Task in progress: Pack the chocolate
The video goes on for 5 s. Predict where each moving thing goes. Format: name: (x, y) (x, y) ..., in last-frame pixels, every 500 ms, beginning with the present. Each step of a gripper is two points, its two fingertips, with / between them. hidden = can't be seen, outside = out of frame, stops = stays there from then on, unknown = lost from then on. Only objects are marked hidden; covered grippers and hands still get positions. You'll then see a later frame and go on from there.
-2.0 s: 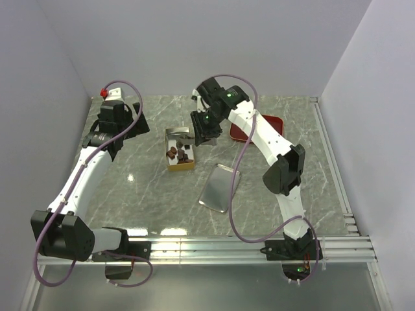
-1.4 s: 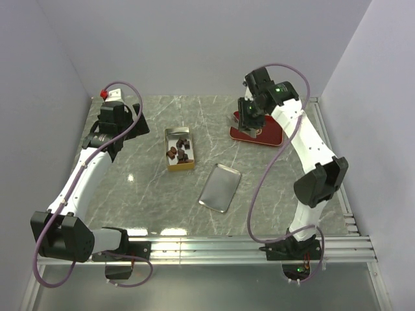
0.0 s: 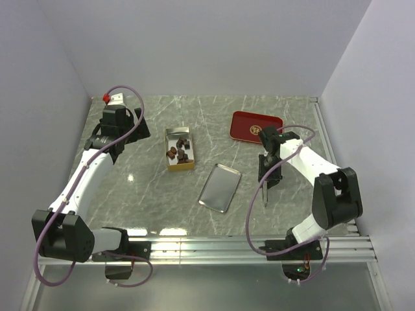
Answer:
yellow bear-print tin lid with silver underside: (220, 188) (220, 188) (220, 188) (220, 188) (220, 188) (220, 188) (220, 188) (220, 188) (220, 188) (219, 187) (224, 174)
robot's left gripper: (124, 135)/(146, 129) (123, 135)/(145, 129) (120, 135)/(143, 129) (122, 137)/(145, 132) (146, 139)/(169, 138) (184, 158)/(203, 164) (195, 182)/(213, 189) (196, 189)/(209, 194) (199, 190)/(202, 192) (202, 190)/(202, 190) (208, 175)/(208, 175)
robot's right gripper: (261, 187)/(267, 188) (256, 187)/(262, 188) (252, 186)/(266, 189) (250, 179)/(266, 182) (245, 154)/(261, 158) (246, 140)/(261, 145) (250, 129)/(264, 136) (251, 133)/(263, 139) (252, 131)/(263, 137) (251, 132)/(263, 138) (256, 125)/(267, 131)

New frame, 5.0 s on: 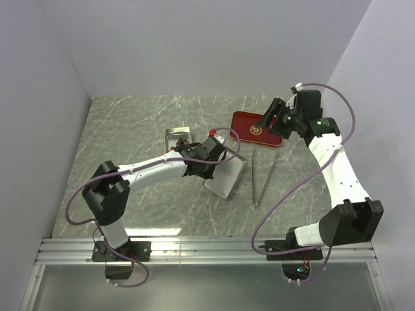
yellow bear-print tin lid with silver underside: (224, 173) (219, 131) (220, 106) (226, 99) (229, 96) (226, 96) (217, 111) (214, 117) (213, 117) (208, 118) (194, 108)
robot's left gripper: (208, 174)/(208, 174) (202, 149)/(202, 149) (207, 118)/(207, 118) (211, 116)/(211, 116) (210, 117)/(216, 115) (203, 113)/(216, 108) (206, 92)/(219, 85) (209, 101)/(222, 95) (216, 98)/(216, 98) (211, 101)/(211, 101) (189, 93)/(189, 93)
robot's right gripper: (256, 124)/(268, 130) (260, 110)/(272, 117) (243, 109)/(253, 115) (228, 117)/(235, 120) (232, 117)/(233, 118) (230, 113)/(232, 112) (226, 126)/(227, 126) (222, 130)/(223, 129) (222, 131)/(224, 131) (217, 135)/(227, 130) (215, 132)/(229, 127)

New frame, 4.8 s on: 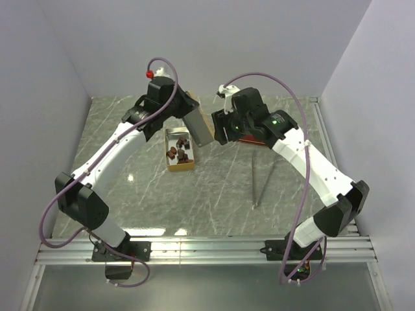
yellow bear-print tin lid with silver underside: (197, 120) (187, 86) (180, 69) (180, 64) (187, 63) (196, 65) (200, 68) (200, 70) (203, 73) (207, 77) (212, 81)
robot's left gripper: (197, 103)/(197, 103) (180, 73)/(180, 73) (170, 54)/(170, 54) (168, 52)/(168, 52) (177, 53)/(177, 53) (178, 51)/(178, 51) (184, 54)/(184, 54) (186, 54)/(186, 54) (189, 52)/(189, 52) (191, 54)/(191, 54) (195, 57)/(192, 55)
robot's right gripper: (215, 137)/(228, 131) (215, 104)/(226, 106) (213, 90)/(215, 100) (219, 76)/(216, 88) (225, 78)/(222, 90) (231, 75)/(228, 85) (231, 62)/(224, 71) (220, 71)/(214, 80) (216, 73)/(211, 82) (213, 74)/(208, 80) (211, 81)/(209, 82)

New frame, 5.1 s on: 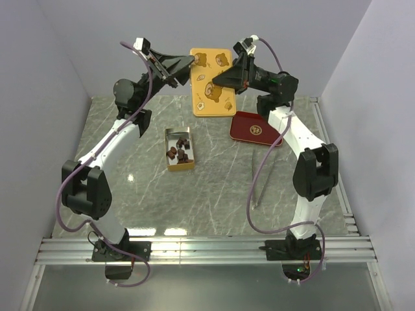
yellow bear-print tin lid with silver underside: (213, 82) (212, 87) (211, 97) (210, 109) (207, 125) (201, 143) (200, 144) (199, 145) stops
robot's left gripper: (199, 62)/(194, 57) (195, 75)/(192, 66) (184, 76)/(183, 67) (164, 92)/(169, 83) (161, 118)/(171, 110) (163, 127)/(174, 120) (163, 137)/(174, 130) (163, 145)/(175, 139) (161, 149)/(173, 143) stops
robot's right gripper: (211, 81)/(210, 82) (211, 85)/(210, 86) (209, 94)/(209, 95) (208, 104)/(208, 105) (202, 123)/(203, 124) (196, 142)/(197, 142) (194, 141)/(194, 141) (193, 144)/(194, 144) (195, 146)/(196, 147) (195, 146)/(199, 149) (194, 145)/(200, 150)

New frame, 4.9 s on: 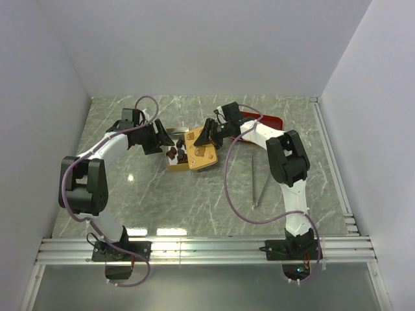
yellow bear-print tin lid with silver underside: (201, 148) (197, 149) (195, 150) (193, 149) (190, 150) (189, 152) (189, 152) (190, 153) (190, 154) (194, 148) (194, 148)
yellow tin box of chocolates: (180, 149) (180, 149) (180, 149) (180, 149) (180, 149) (180, 149) (181, 149) (184, 150) (186, 150) stops
robot's left gripper: (162, 150)/(174, 144) (163, 151)/(175, 144) (164, 152)/(176, 146) (165, 152)/(177, 146) (166, 153)/(177, 147) (167, 153)/(178, 147) (168, 153)/(178, 148) (171, 153)/(177, 150) stops
robot's right gripper: (194, 145)/(200, 149) (192, 146)/(199, 152) (191, 148)/(199, 154) (188, 147)/(197, 153) (187, 149)/(197, 156) (186, 150)/(197, 157) (185, 150)/(196, 157) (184, 152)/(198, 160) (185, 153)/(200, 161) (188, 145)/(202, 153) (193, 142)/(209, 149)

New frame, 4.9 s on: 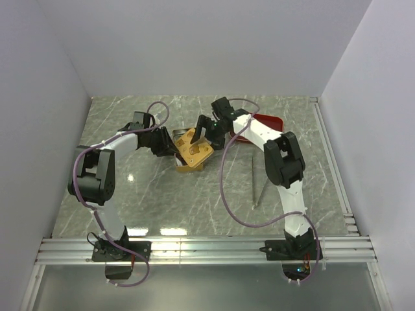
robot's right gripper: (192, 143)/(207, 150) (201, 141)/(214, 146) (206, 146)/(212, 147) (202, 152)/(207, 154) (201, 155)/(206, 156) (200, 152)/(205, 153) (198, 151)/(204, 153) (198, 149)/(203, 150) (197, 147)/(203, 148) (197, 145)/(203, 147) (196, 141)/(202, 143)

